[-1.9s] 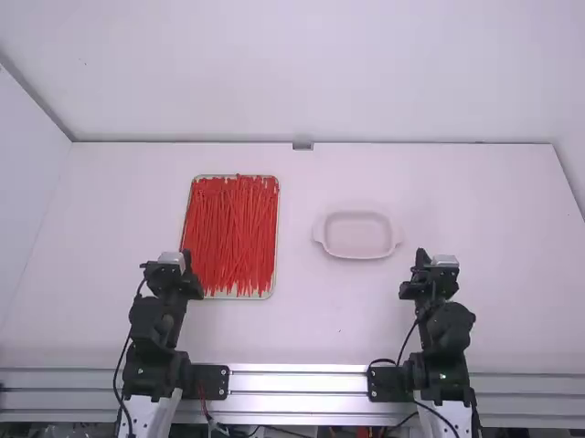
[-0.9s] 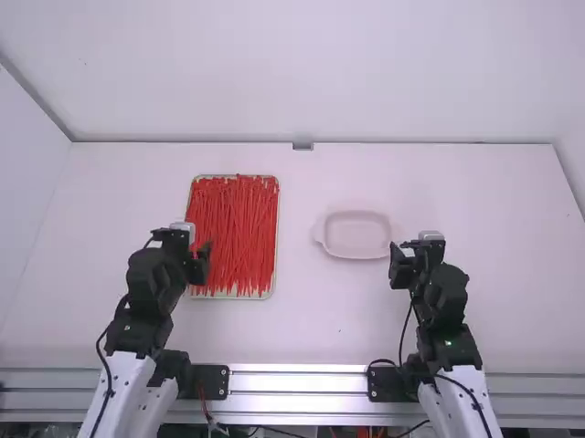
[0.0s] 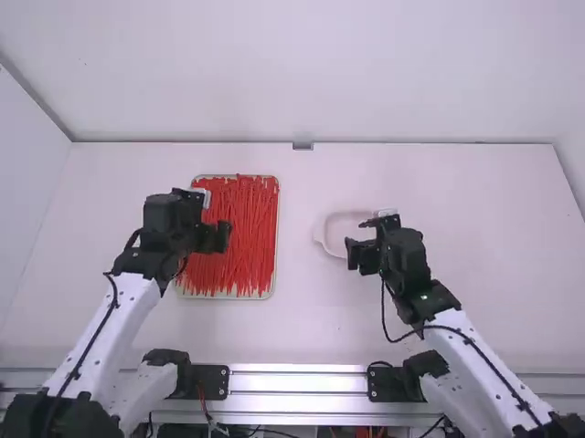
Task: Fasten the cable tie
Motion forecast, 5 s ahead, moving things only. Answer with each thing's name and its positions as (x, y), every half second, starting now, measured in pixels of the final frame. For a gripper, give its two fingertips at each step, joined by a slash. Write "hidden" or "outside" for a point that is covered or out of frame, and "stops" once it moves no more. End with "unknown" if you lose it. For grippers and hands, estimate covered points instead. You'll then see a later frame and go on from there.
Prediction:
robot's left gripper: (197, 222)/(232, 226) (199, 216)/(235, 221) (202, 201)/(238, 205) (225, 178)/(259, 183) (241, 194)/(271, 199) (261, 194)/(284, 200) (261, 194)/(274, 197) (260, 200)/(273, 203) (258, 199)/(276, 203) (258, 192)/(277, 197) (259, 201)/(272, 205)
robot's right gripper: (347, 239)/(382, 233) (341, 240)/(378, 233) (334, 244)/(370, 234) (336, 247)/(372, 237) stops

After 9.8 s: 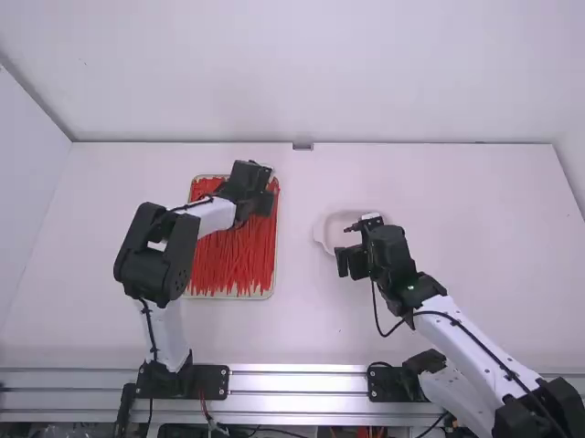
red cable tie: (259, 233) (259, 233) (259, 233) (259, 233) (259, 233) (257, 234) (256, 233) (249, 228) (241, 226) (233, 228) (241, 223)
robot's left gripper: (265, 197)/(273, 199) (264, 200)/(272, 202) (266, 200)/(274, 203) (266, 200)/(274, 202) (267, 199)/(274, 202) (269, 202)/(273, 204) (269, 202)/(270, 203) (263, 187)/(265, 188) (235, 148)/(236, 149) (228, 172)/(230, 172) (253, 168)/(254, 169)
robot's right gripper: (336, 249)/(372, 240) (336, 249)/(372, 240) (337, 250)/(372, 240) (337, 250)/(372, 240) (337, 250)/(372, 240) (337, 250)/(372, 240) (337, 250)/(372, 240) (337, 250)/(372, 240) (325, 234)/(360, 222) (301, 235)/(328, 211) (295, 228)/(317, 197)

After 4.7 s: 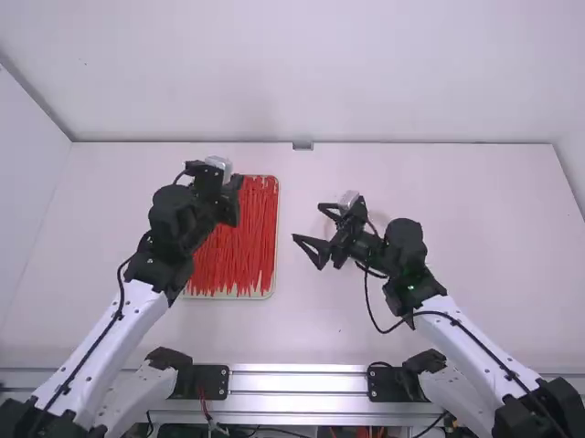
red cable tie: (230, 228) (248, 220) (261, 219) (272, 223) (282, 227) (292, 232) (305, 230) (320, 224) (332, 222) (324, 225) (315, 228)
robot's left gripper: (240, 176)/(242, 176) (264, 166)/(265, 167) (277, 164)/(279, 165) (288, 171)/(289, 172) (293, 175)/(294, 176) (306, 183)/(307, 185) (294, 173)/(313, 198) (264, 167)/(286, 196) (280, 152)/(288, 193) (308, 168)/(301, 210) (317, 180)/(310, 211)
robot's right gripper: (295, 235)/(318, 206) (294, 222)/(317, 192) (278, 218)/(307, 194) (278, 213)/(311, 191) (279, 213)/(310, 192) (291, 205)/(299, 200) (300, 202)/(300, 202) (314, 198)/(314, 198) (326, 200)/(326, 200) (310, 206)/(310, 206) (307, 208)/(307, 208)

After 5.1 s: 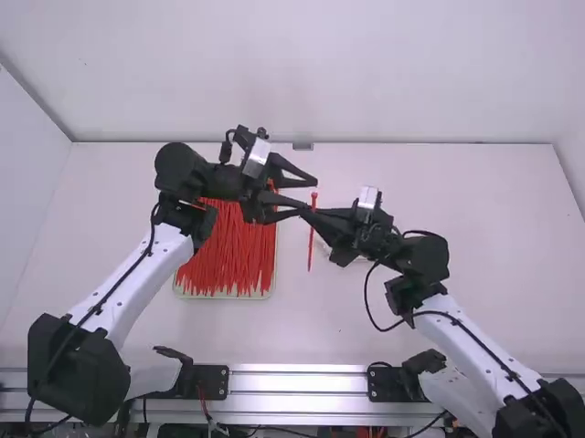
red cable tie: (312, 231) (311, 232) (311, 233) (291, 216) (280, 212) (279, 224) (277, 236) (280, 244) (286, 243) (291, 241) (294, 240)
robot's left gripper: (316, 182)/(311, 208) (321, 192)/(317, 208) (319, 200)/(319, 200) (294, 165)/(294, 165) (277, 158)/(277, 158) (278, 166)/(278, 166) (280, 176)/(280, 176) (283, 183)/(283, 183) (290, 183)/(290, 183) (290, 181)/(290, 181) (295, 182)/(295, 182)
robot's right gripper: (304, 211)/(304, 211) (303, 211)/(303, 211) (302, 214)/(305, 206) (304, 221)/(326, 184) (302, 230)/(325, 190) (301, 239)/(320, 194) (301, 261)/(307, 215) (302, 273)/(302, 244) (296, 283)/(295, 261) (297, 280)/(296, 270) (296, 279)/(296, 272)

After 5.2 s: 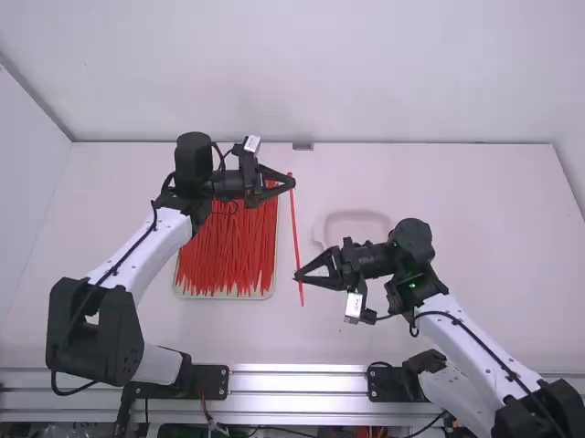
red cable tie: (295, 239) (295, 237) (295, 235) (295, 231) (296, 220) (297, 210) (298, 205) (295, 214) (293, 225) (293, 229) (291, 236)
robot's left gripper: (295, 182)/(295, 182) (295, 187)/(295, 187) (295, 187)/(295, 187) (295, 187)/(295, 187) (295, 186)/(295, 186) (296, 168)/(296, 168) (297, 176)/(297, 176) (298, 180)/(298, 180) (297, 197)/(297, 197) (296, 202)/(296, 202) (301, 212)/(301, 212)
robot's right gripper: (296, 276)/(296, 276) (297, 278)/(297, 278) (295, 270)/(295, 270) (295, 268)/(295, 268) (295, 265)/(295, 265) (301, 227)/(301, 227) (306, 207)/(306, 207) (293, 222)/(293, 222) (291, 231)/(291, 231) (291, 234)/(291, 234) (286, 239)/(286, 239)

